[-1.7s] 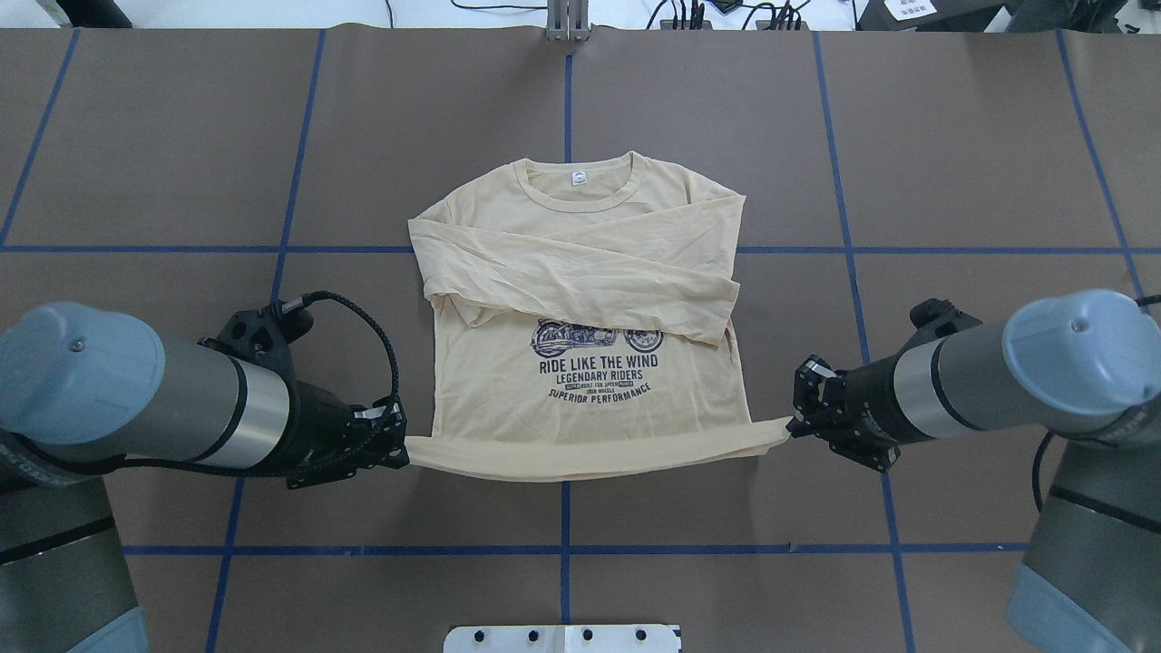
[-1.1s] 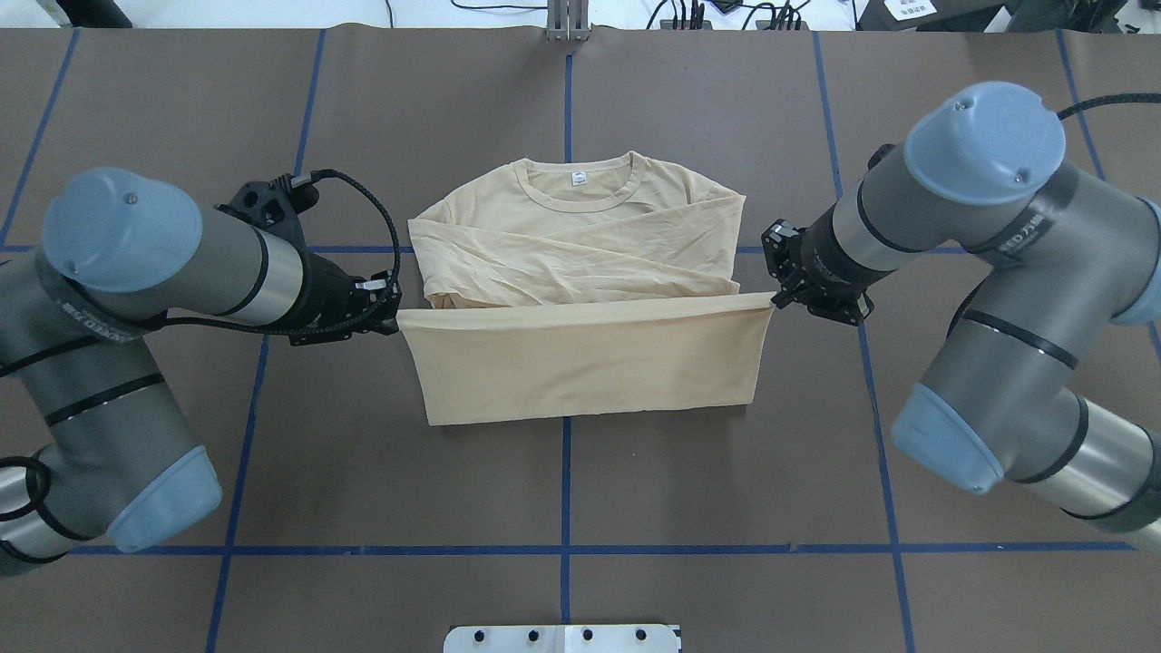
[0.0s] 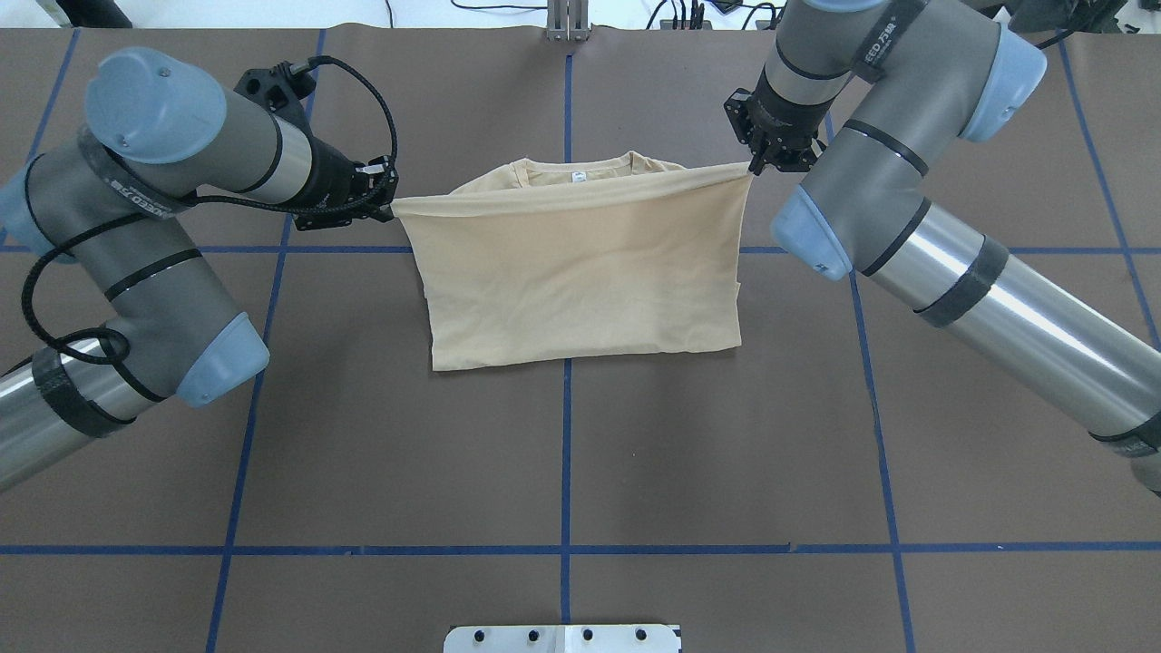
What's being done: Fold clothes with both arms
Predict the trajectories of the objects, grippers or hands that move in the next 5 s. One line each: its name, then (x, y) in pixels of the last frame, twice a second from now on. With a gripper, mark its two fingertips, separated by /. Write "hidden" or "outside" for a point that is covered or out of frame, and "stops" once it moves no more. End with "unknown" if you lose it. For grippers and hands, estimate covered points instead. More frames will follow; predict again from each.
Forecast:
robot's left gripper: (388, 213)/(389, 212) (401, 191)/(402, 191) (412, 182)/(413, 182) (418, 184)/(419, 183) (420, 188)/(421, 187) (420, 192)/(422, 191) (403, 170)/(411, 166) (396, 161)/(412, 153) (383, 170)/(399, 161) (384, 168)/(400, 159) (374, 174)/(391, 165)
robot's right gripper: (756, 169)/(757, 170) (745, 176)/(746, 176) (734, 191)/(735, 192) (734, 197)/(735, 197) (732, 196)/(733, 196) (723, 186)/(735, 194) (713, 167)/(737, 182) (723, 210)/(759, 236) (721, 277)/(763, 313) (710, 305)/(747, 344) (710, 340)/(746, 375)

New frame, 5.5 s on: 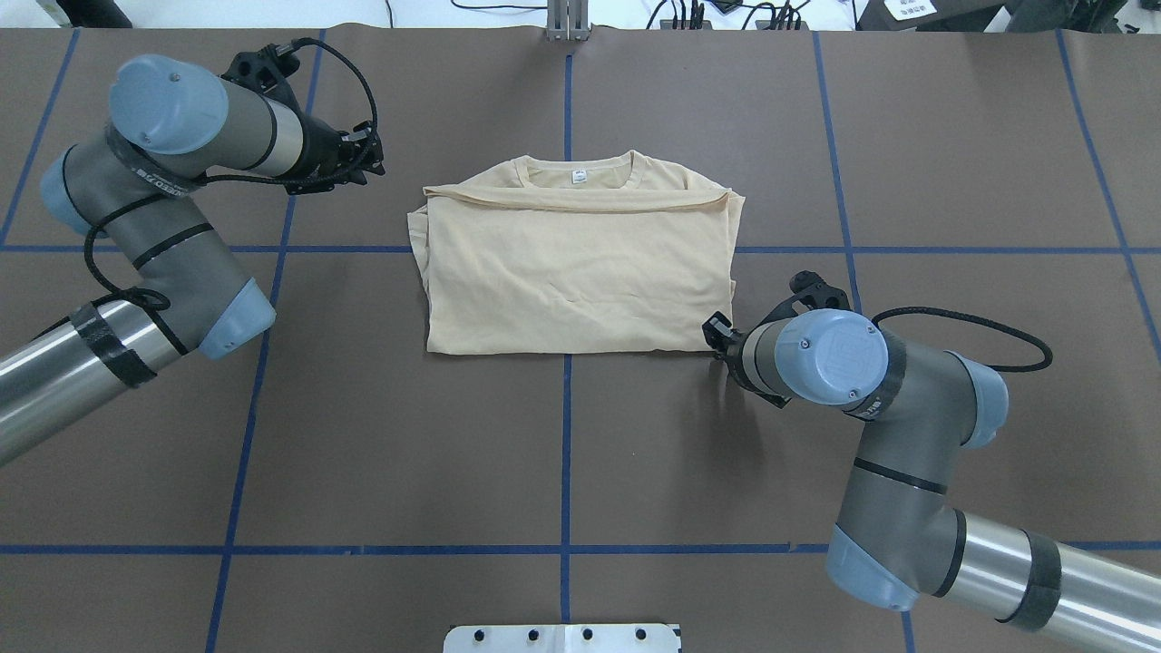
robot's right gripper: (718, 352)/(736, 371) (734, 342)/(734, 342) (739, 334)/(740, 335) (727, 330)/(749, 356) (720, 335)/(748, 367) (717, 340)/(742, 367) (730, 351)/(730, 351) (731, 342)/(731, 342) (730, 339)/(732, 341) (717, 323)/(746, 356) (718, 326)/(736, 348)

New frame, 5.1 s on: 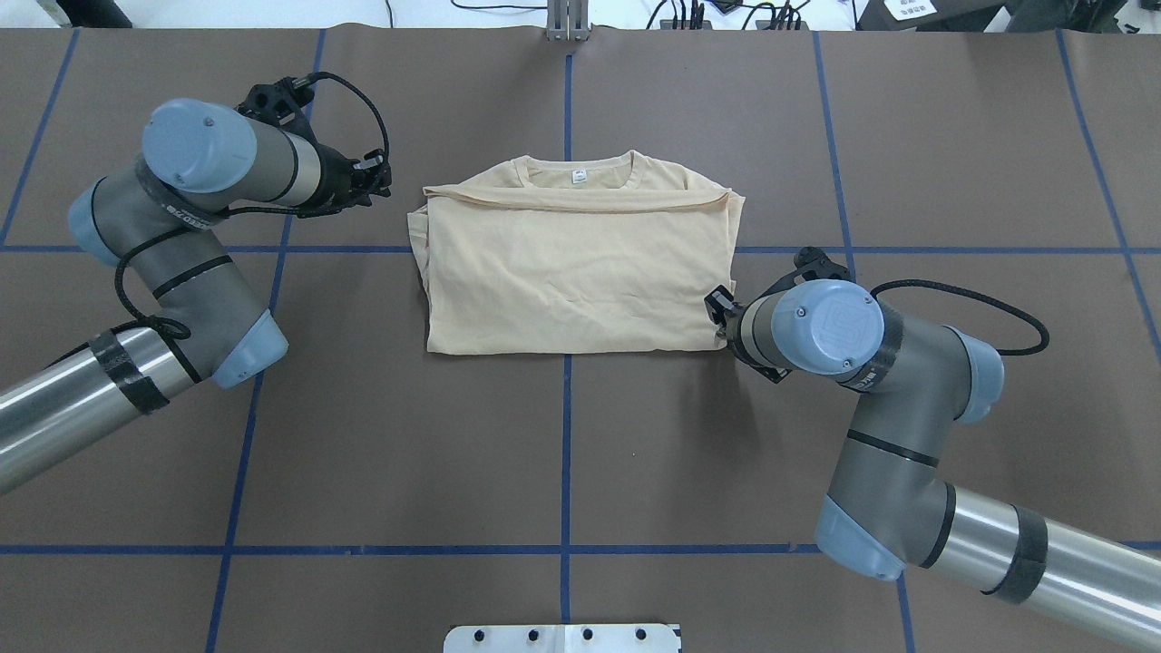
cream long-sleeve shirt: (579, 258) (583, 263) (613, 304) (659, 366) (660, 368) (660, 368) (660, 368) (660, 368) (660, 368) (654, 367) (635, 357)
robot's left gripper: (370, 199)/(388, 190) (371, 200)/(388, 192) (377, 199)/(394, 190) (410, 209)/(427, 199) (443, 290)/(461, 278) (450, 344)/(476, 329) (455, 368)/(482, 353) (460, 385)/(488, 370) (469, 386)/(484, 378) (473, 371)/(474, 371) (454, 299)/(454, 299)
robot's right gripper: (721, 330)/(733, 344) (729, 336)/(730, 337) (755, 417)/(756, 418) (759, 544)/(763, 547) (736, 541)/(785, 585) (726, 389)/(786, 451) (723, 352)/(783, 412) (722, 350)/(782, 409) (724, 348)/(784, 408) (738, 329)/(796, 392) (742, 323)/(800, 387)

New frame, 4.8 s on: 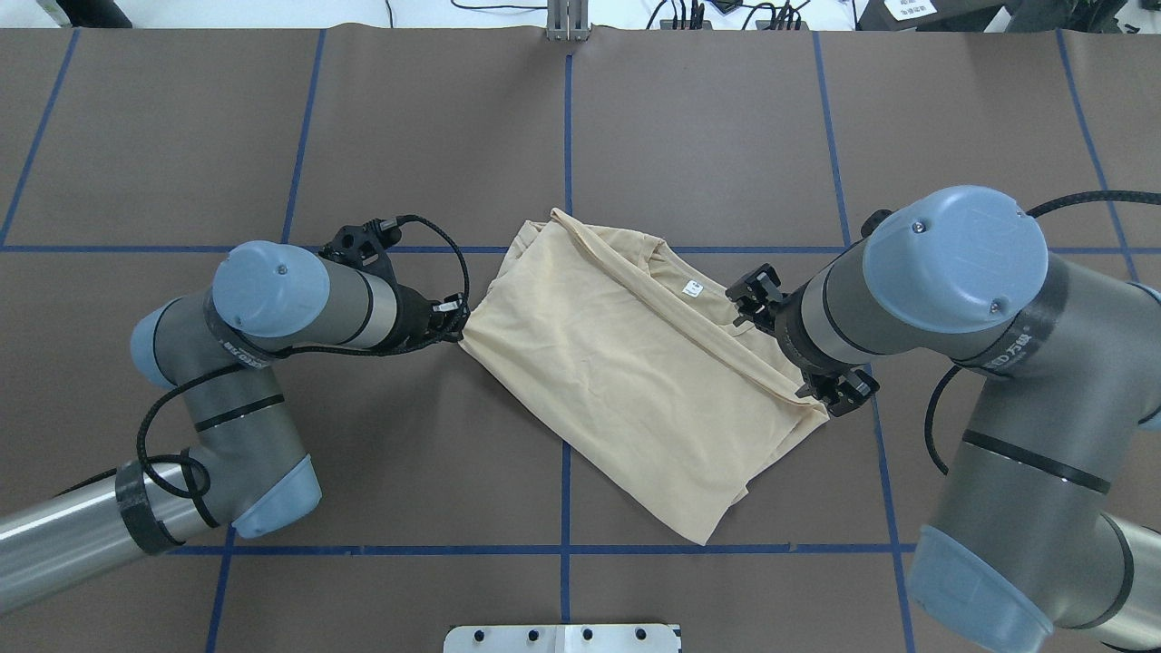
cream long-sleeve shirt: (646, 365) (616, 338) (602, 314) (596, 305) (591, 298) (591, 298) (591, 298) (591, 298) (591, 298) (597, 301) (604, 306)
robot's left gripper: (459, 334)/(459, 334) (475, 222)/(475, 221) (506, 151)/(507, 150) (477, 144)/(509, 136) (410, 172)/(442, 164) (347, 205)/(378, 197) (329, 216)/(361, 208) stops
robot's right gripper: (742, 323)/(800, 387) (742, 321)/(800, 385) (730, 315)/(786, 378) (684, 305)/(738, 364) (630, 380)/(700, 412) (635, 429)/(694, 413) (632, 430)/(666, 409) (640, 432)/(656, 421) (650, 430)/(663, 420) (667, 426)/(667, 426) (698, 451)/(698, 451)

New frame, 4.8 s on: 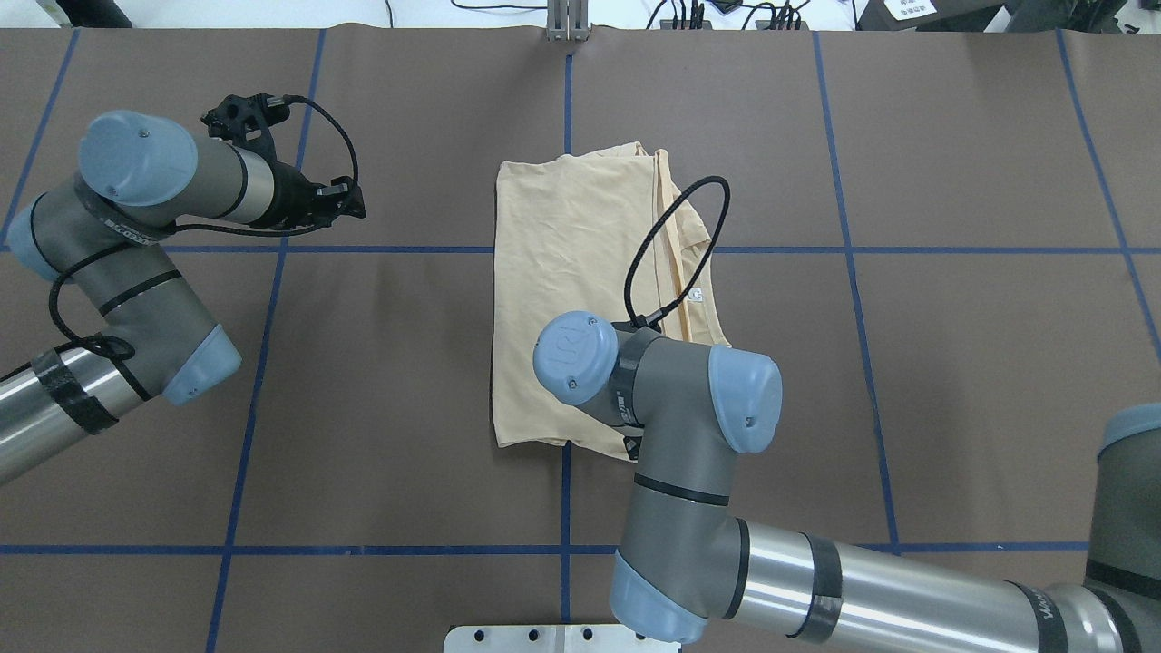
robot's left gripper: (331, 219)/(363, 211) (331, 212)/(363, 204) (333, 210)/(366, 201) (335, 208)/(367, 199) (337, 206)/(369, 198) (339, 205)/(371, 197) stops
robot's right gripper: (697, 444)/(697, 444) (695, 435)/(698, 434) (679, 417)/(713, 424) (669, 392)/(708, 421) (671, 405)/(704, 439) (675, 418)/(707, 453) (677, 420)/(705, 453) (681, 424)/(702, 449) (684, 422)/(700, 440) (685, 402)/(717, 442) (682, 412)/(719, 460)

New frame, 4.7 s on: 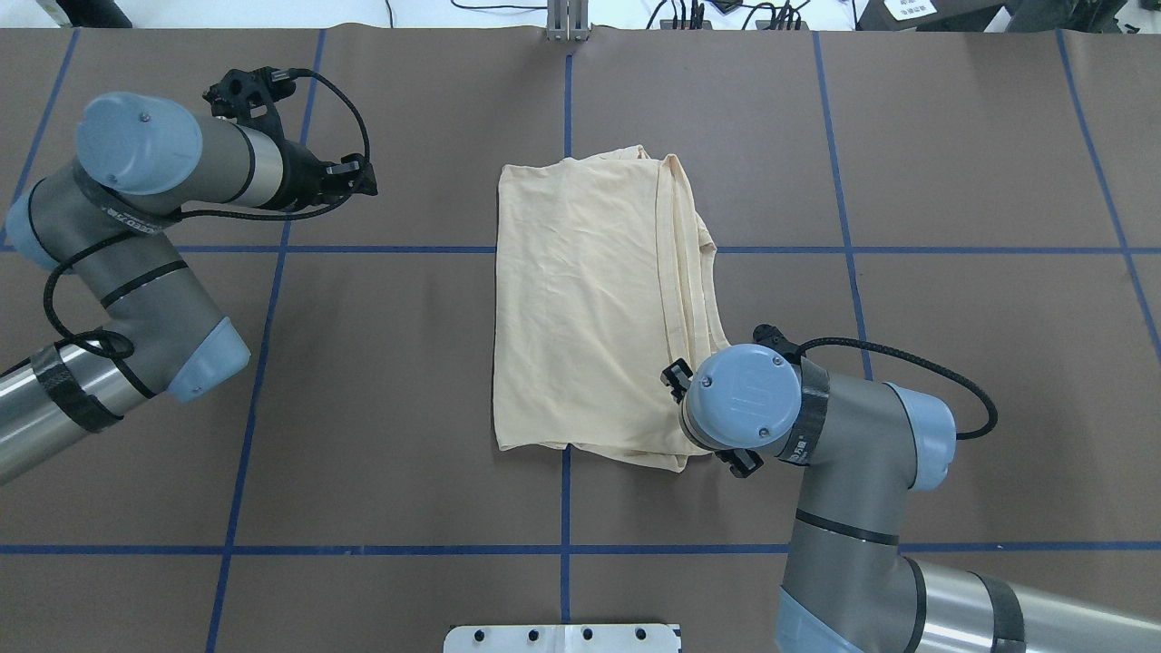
robot's left gripper: (341, 197)/(375, 188) (340, 197)/(374, 188) (339, 198)/(372, 189) (339, 199)/(372, 190) (338, 198)/(371, 189) (337, 196)/(371, 187) (354, 211)/(388, 199) (440, 322)/(469, 301) (483, 429)/(509, 404) (499, 462)/(526, 436) (508, 471)/(531, 448)
robot's right gripper: (683, 400)/(721, 448) (682, 418)/(719, 465) (681, 419)/(717, 464) (684, 415)/(715, 454) (684, 420)/(707, 449) (692, 427)/(694, 430) (692, 420)/(694, 423) (708, 424)/(710, 427) stops

